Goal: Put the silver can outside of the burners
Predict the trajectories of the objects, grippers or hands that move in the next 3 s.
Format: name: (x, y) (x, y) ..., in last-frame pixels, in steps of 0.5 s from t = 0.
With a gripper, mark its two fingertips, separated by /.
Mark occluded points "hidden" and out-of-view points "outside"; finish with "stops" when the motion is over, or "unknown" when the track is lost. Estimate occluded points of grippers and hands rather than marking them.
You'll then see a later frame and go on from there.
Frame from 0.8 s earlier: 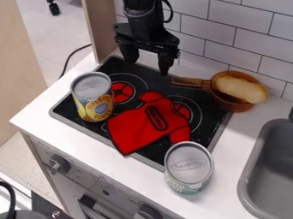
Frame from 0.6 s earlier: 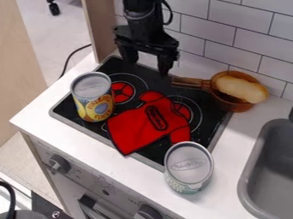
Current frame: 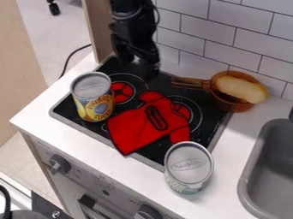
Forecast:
pineapple slices can: (93, 97) (91, 97) (84, 99) (77, 101) (67, 100) (57, 100) (53, 102)
black robot gripper: (125, 65)/(148, 80) (117, 73)/(130, 94) (104, 78)/(115, 98) (91, 82)/(100, 102) (80, 82)/(88, 102) (69, 82)/(76, 102) (63, 84)/(69, 104)

